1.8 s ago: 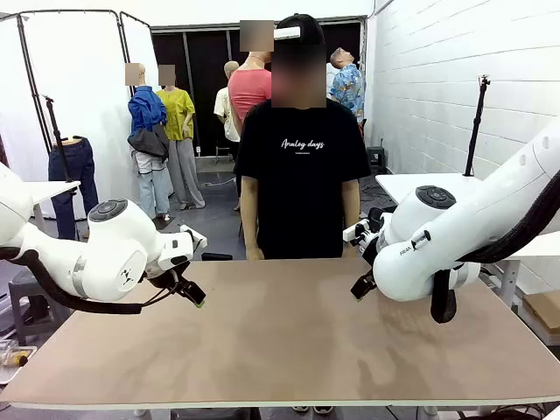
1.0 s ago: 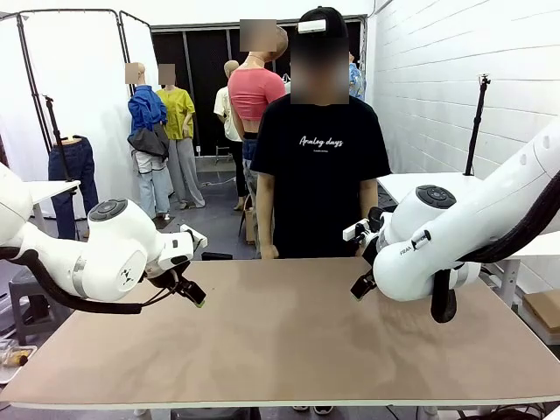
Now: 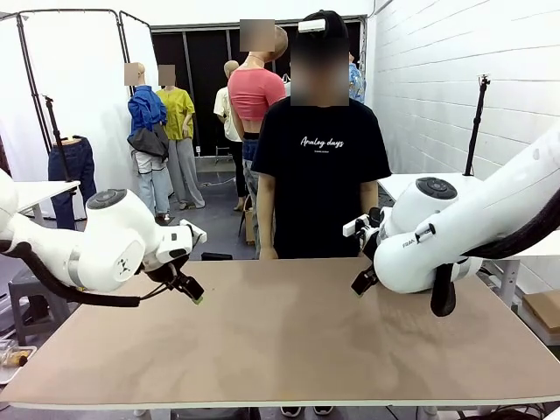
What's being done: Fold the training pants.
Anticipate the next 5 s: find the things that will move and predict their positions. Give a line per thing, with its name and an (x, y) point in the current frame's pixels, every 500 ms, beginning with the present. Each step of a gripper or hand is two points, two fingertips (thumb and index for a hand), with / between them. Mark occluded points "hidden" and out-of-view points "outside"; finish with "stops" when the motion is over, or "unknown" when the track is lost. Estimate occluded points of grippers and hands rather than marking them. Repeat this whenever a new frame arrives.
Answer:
gray training pants: hidden (409, 251) (409, 251) (409, 251) (409, 251) (409, 251) (409, 251) (407, 235) (405, 214) (344, 176) (289, 170)
hand on the left: (277, 262)/(272, 275) (277, 263)/(271, 276) (277, 264)/(271, 276) (277, 264)/(271, 276) (305, 257)/(301, 268) (352, 244)/(350, 257) (398, 232)/(400, 245) (402, 215)/(404, 227) (395, 198)/(396, 209) (320, 156)/(314, 156) (266, 142)/(254, 138)
hand on the right: (360, 259)/(366, 271) (361, 260)/(367, 271) (361, 260)/(367, 271) (361, 260)/(366, 271) (360, 259)/(365, 270) (360, 257)/(365, 269) (360, 256)/(364, 267) (360, 255)/(365, 264) (361, 254)/(367, 261) (355, 232)/(354, 238) (323, 194)/(318, 197)
robot's left gripper: (199, 302)/(175, 288) (193, 276)/(168, 262) (190, 254)/(166, 239) stops
robot's right gripper: (381, 278)/(357, 294) (390, 253)/(365, 269) (395, 224)/(368, 241) stops

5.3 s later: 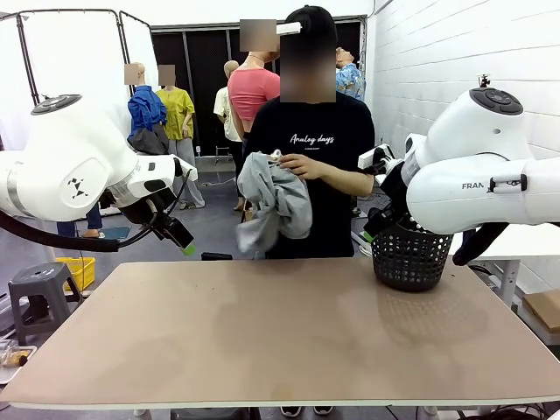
gray training pants: (274, 200) (275, 199) (276, 211) (276, 222) (275, 222) (275, 220) (261, 234) (263, 232) (285, 229) (286, 218) (281, 198)
hand on the left: (267, 164)/(256, 166) (272, 146)/(265, 144) (281, 143)/(277, 145) (290, 141)/(289, 146) (279, 146)/(276, 156) (271, 150)/(270, 162) (261, 177)/(257, 186) (274, 173)/(270, 184) (268, 176)/(265, 187) (249, 161)/(246, 174) (228, 133)/(223, 149)
hand on the right: (282, 160)/(278, 160) (288, 146)/(279, 155) (293, 143)/(281, 153) (298, 139)/(284, 151) (310, 175)/(305, 181) (326, 196)/(319, 207) (297, 213)/(288, 223) (304, 211)/(296, 219) (324, 194)/(317, 204) (335, 163)/(327, 175) (340, 127)/(330, 139)

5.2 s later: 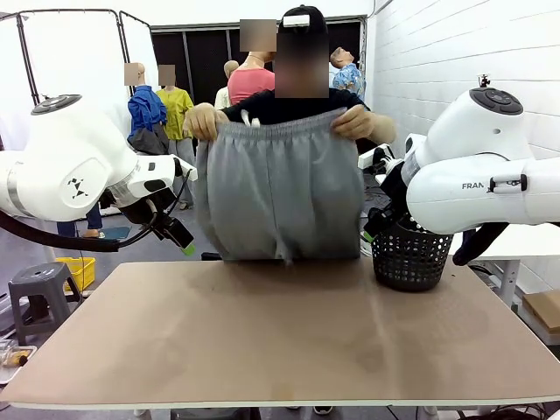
gray training pants: (279, 191) (295, 194) (277, 171) (280, 201) (295, 202) (311, 203) (315, 193) (303, 169) (288, 151) (271, 145) (264, 146)
hand on the left: (220, 122)/(214, 139) (252, 126)/(251, 136) (207, 84)/(203, 101) (222, 92)/(230, 83) (242, 100)/(248, 101) (263, 107)/(266, 118) (276, 95)/(277, 111) (278, 53)/(280, 67) (276, 21)/(277, 35) (270, 10)/(272, 24) (274, 16)/(277, 30)
hand on the right: (342, 113)/(332, 125) (341, 115)/(336, 126) (337, 75)/(332, 87) (330, 73)/(320, 82) (325, 80)/(316, 89) (320, 87)/(312, 95) (320, 105)/(311, 113) (327, 141)/(317, 149) (329, 179)/(321, 188) (323, 214)/(319, 222) (310, 217)/(304, 227)

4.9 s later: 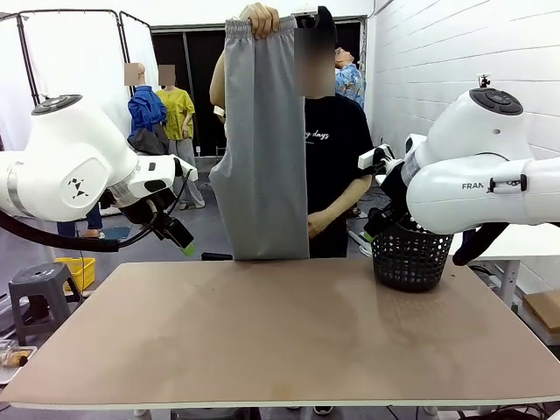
gray training pants: (263, 146) (267, 144) (273, 154) (282, 168) (284, 178) (280, 186) (273, 181) (275, 182) (287, 182) (292, 183) (292, 190)
hand on the left: (274, 17)/(277, 31) (275, 13)/(277, 27) (289, 34)/(288, 50) (281, 63)/(278, 80) (273, 82)/(272, 98) (277, 95)/(277, 110) (276, 91)/(274, 106) (288, 99)/(285, 118) (304, 102)/(300, 122) (311, 104)/(308, 125) (324, 112)/(308, 137)
hand on the right: (309, 218)/(302, 227) (314, 212)/(312, 229) (306, 94)/(299, 101) (302, 72)/(293, 79) (300, 89)/(293, 100) (296, 97)/(290, 111) (333, 111)/(343, 109) (354, 218)/(360, 224) (365, 231)/(370, 244) (369, 230)/(373, 244) (367, 237)/(371, 250)

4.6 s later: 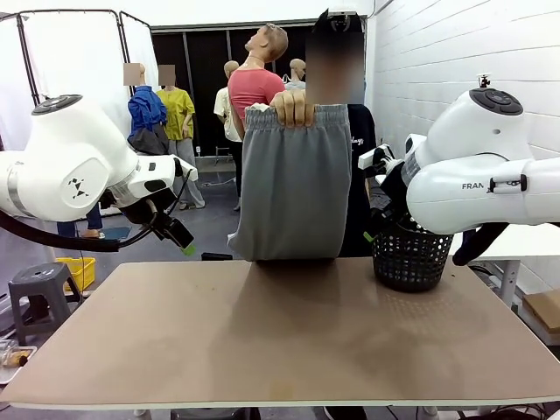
gray training pants: (292, 183) (292, 192) (291, 198) (289, 201) (288, 203) (288, 204) (289, 205) (290, 206) (290, 208) stops
hand on the left: (312, 105)/(309, 125) (327, 113)/(308, 139) (330, 119)/(305, 148) (326, 123)/(302, 154) (323, 125)/(300, 157) (317, 130)/(300, 157) (309, 137)/(303, 158) (310, 139)/(305, 159) (311, 141)/(305, 162) stops
hand on the right: (369, 230)/(374, 244) (366, 239)/(370, 252) (364, 244)/(368, 256) (363, 247)/(366, 259) stops
robot's left gripper: (190, 252)/(166, 237) (190, 252)/(166, 237) (187, 254)/(166, 237) (169, 262)/(166, 237) (146, 269)/(163, 244) (149, 269)/(165, 244) (176, 255)/(185, 229) (192, 252)/(199, 224) (208, 250)/(215, 222) (227, 244)/(232, 216) (236, 236)/(238, 210)
robot's right gripper: (395, 220)/(368, 237) (395, 220)/(368, 237) (395, 218)/(370, 236) (393, 218)/(385, 245) (394, 207)/(393, 237) (393, 209)/(392, 239) (379, 206)/(377, 235) (372, 205)/(369, 233) (361, 209)/(359, 236) (350, 206)/(350, 234) (341, 207)/(344, 233)

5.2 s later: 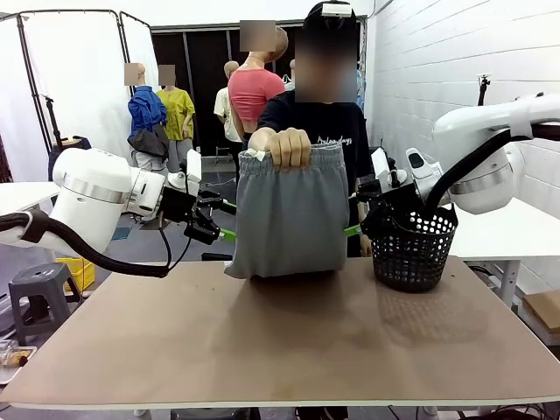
hand on the left: (311, 145)/(305, 166) (311, 145)/(306, 165) (310, 145)/(306, 167) (310, 145)/(305, 168) (311, 144)/(306, 165) (313, 146)/(308, 165) (316, 149)/(312, 168) (314, 152)/(309, 171) (311, 154)/(307, 173) (311, 155)/(306, 174) (297, 155)/(294, 167)
hand on the right: (362, 251)/(367, 261) (362, 251)/(367, 261) (362, 251)/(366, 260) (361, 250)/(366, 260) (361, 250)/(366, 259) (361, 250)/(366, 259) (361, 250)/(366, 259) (361, 248)/(365, 258) (358, 230)/(358, 248) (354, 220)/(353, 242) (357, 216)/(356, 232)
robot's left gripper: (236, 237)/(238, 211) (240, 233)/(240, 208) (254, 226)/(251, 200) (263, 226)/(263, 200) (276, 218)/(275, 196) (281, 207)/(281, 191) (288, 198)/(288, 191) (285, 199)/(285, 199) stops
robot's right gripper: (342, 206)/(344, 232) (338, 207)/(340, 233) (330, 198)/(333, 226) (320, 191)/(323, 220) (309, 179)/(313, 208) (307, 179)/(310, 201) (304, 189)/(305, 197) (304, 197)/(304, 198) stops

